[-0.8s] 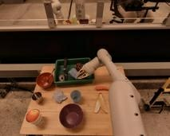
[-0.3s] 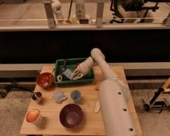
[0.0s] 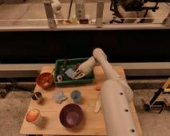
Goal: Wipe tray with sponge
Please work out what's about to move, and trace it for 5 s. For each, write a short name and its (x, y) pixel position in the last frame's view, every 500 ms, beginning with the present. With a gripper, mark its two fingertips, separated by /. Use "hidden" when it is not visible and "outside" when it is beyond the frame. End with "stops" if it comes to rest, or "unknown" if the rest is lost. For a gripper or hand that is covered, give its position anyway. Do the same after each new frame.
light blue sponge: (71, 74) (78, 72) stops
robot's right gripper: (75, 77)/(74, 76) (82, 75)/(81, 75) (84, 75)/(83, 74) stops

